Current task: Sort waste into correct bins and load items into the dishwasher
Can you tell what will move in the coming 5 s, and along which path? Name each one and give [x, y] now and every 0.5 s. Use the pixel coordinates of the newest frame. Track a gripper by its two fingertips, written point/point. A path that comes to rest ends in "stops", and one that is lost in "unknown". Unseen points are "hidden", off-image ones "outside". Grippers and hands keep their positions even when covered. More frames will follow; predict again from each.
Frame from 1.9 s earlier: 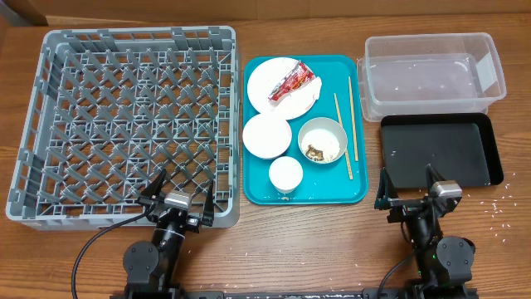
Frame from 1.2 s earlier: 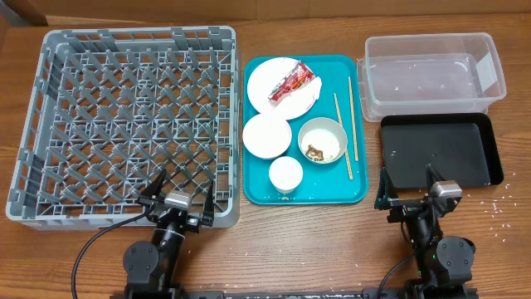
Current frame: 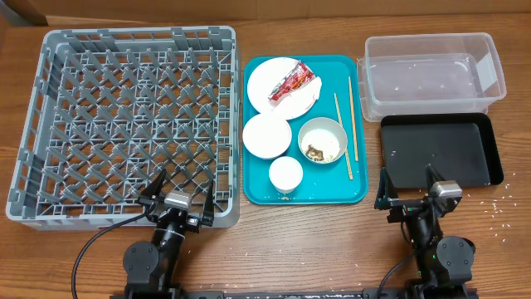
red snack wrapper: [291, 81] [291, 81] [291, 81] [291, 81] [291, 81] [291, 81] hidden hidden hidden hidden [397, 68]
crumpled white napkin: [297, 98] [297, 98] [297, 98] [297, 98] [297, 98] [297, 98] [297, 98] [296, 99] [303, 96] [341, 80] [385, 71]
robot's right gripper: [384, 169]/[427, 166] [381, 171]/[424, 166] [380, 177]/[424, 167] [390, 169]/[436, 158] [351, 87]/[391, 87] [281, 62]/[312, 60] [273, 81]/[308, 82] [280, 82]/[312, 84] [298, 87]/[299, 87] [299, 55]/[300, 55] [418, 56]/[418, 56]

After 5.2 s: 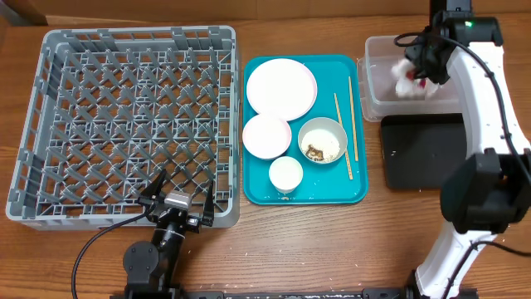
crumpled white napkin: [412, 80] [402, 86] stops
light grey bowl: [322, 140] [322, 140] [322, 140] [322, 140] [322, 140] [322, 140] [322, 140] [331, 148] [337, 154] stops
rice with brown food scrap: [320, 145] [320, 145] [320, 145] [320, 145] [320, 145] [320, 145] [320, 145] [330, 153] [336, 159] stops
robot's right gripper: [416, 57]/[434, 72] [394, 52]/[430, 70] [316, 87]/[346, 95] [307, 103]/[326, 113] [299, 122]/[316, 127] [313, 158]/[332, 157] [309, 166]/[323, 158] [316, 166]/[316, 165] [312, 168]/[321, 163] [310, 164]/[317, 160] [312, 163]/[312, 163]

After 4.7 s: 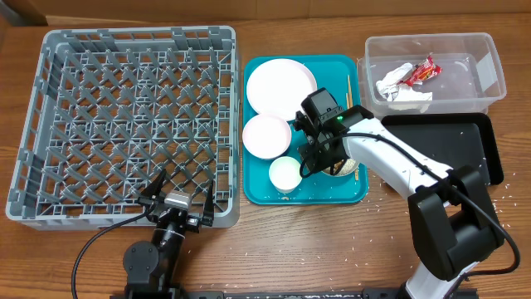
light grey bowl: [337, 154] [334, 150] [378, 125] [396, 134] [408, 137] [410, 133] [413, 129] [383, 134] [345, 141] [329, 145] [327, 145]
rice with brown food scrap: [336, 159] [334, 154] [382, 130] [404, 147] [417, 157] stops
robot's right gripper: [309, 165]/[315, 161] [312, 155]/[313, 155] [360, 122]/[360, 122] [395, 124]/[395, 124] [418, 127]/[418, 127] [428, 112]/[428, 112] [429, 114]/[429, 114] [425, 121]/[425, 122] [330, 131]/[331, 131] [306, 149]/[312, 148] [330, 109]/[345, 109]

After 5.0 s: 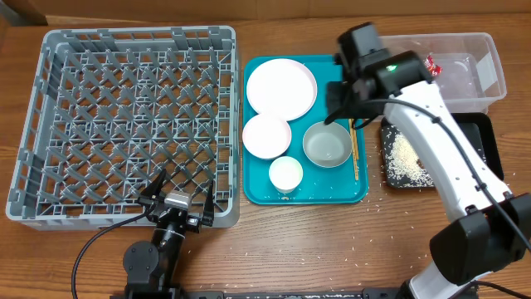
white cup: [285, 174] [285, 174] [285, 174] [285, 174] [287, 174] [308, 122] [287, 138] [265, 152] [259, 151] [254, 149] [234, 162]
robot's left gripper: [164, 174]/[208, 184] [164, 174]/[208, 184] [164, 174]/[208, 184] [171, 178]/[207, 181] [160, 190]/[195, 185] [223, 155]/[244, 142] [255, 168]/[256, 143] [257, 167]/[254, 142] [257, 164]/[254, 147] [256, 158]/[255, 146] [197, 155]/[216, 144]
robot's right gripper: [330, 109]/[345, 109] [342, 131]/[360, 133] [311, 150]/[327, 152] [297, 171]/[308, 173] [303, 176]/[303, 176] [326, 129]/[326, 130] [300, 147]/[300, 147] [282, 155]/[282, 155] [270, 159]/[270, 159] [278, 147]/[288, 151] [314, 150]/[334, 160]

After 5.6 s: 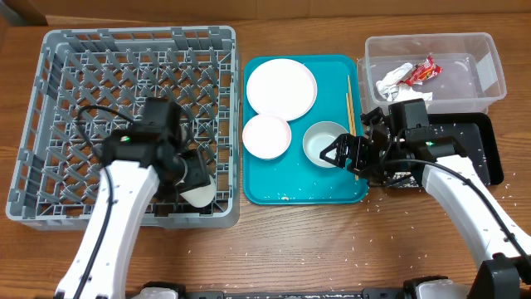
light grey bowl: [327, 145] [327, 145] [327, 145] [327, 145] [327, 145] [327, 145] [327, 145] [301, 120] [256, 77] [231, 69] [206, 60]
white cup: [197, 189] [213, 193] [210, 193] [210, 193] hidden hidden hidden hidden [210, 193] stops
robot's left gripper: [179, 188]/[204, 180] [191, 189]/[226, 183] [194, 148]/[237, 145] [253, 111]/[290, 119] [287, 129]/[321, 130] [298, 138]/[321, 136] [302, 144]/[318, 142] [303, 151]/[303, 151] [214, 65]/[214, 65] [161, 19]/[161, 19] [166, 45]/[166, 45]
robot's right gripper: [322, 157]/[348, 167] [326, 164]/[355, 175] [359, 131]/[399, 137] [360, 139]/[398, 147] [360, 139]/[398, 146] [360, 140]/[398, 147] [360, 142]/[398, 148] [359, 137]/[399, 144] stops

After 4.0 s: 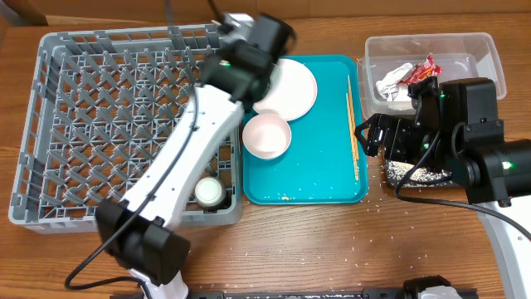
light grey bowl: [256, 77] [231, 69] [206, 60] [191, 54] [191, 53] [190, 51] [196, 56] [204, 63] [209, 67] stops
robot's left gripper: [214, 65]/[214, 65] [161, 19]/[161, 19] [166, 45]/[166, 45] [180, 46]/[180, 46] [177, 38]/[177, 38] [174, 42]/[174, 42] [173, 42]/[176, 44] [195, 41]/[209, 50] [207, 48]/[232, 62] [248, 68]/[283, 88] [255, 104]/[288, 117]

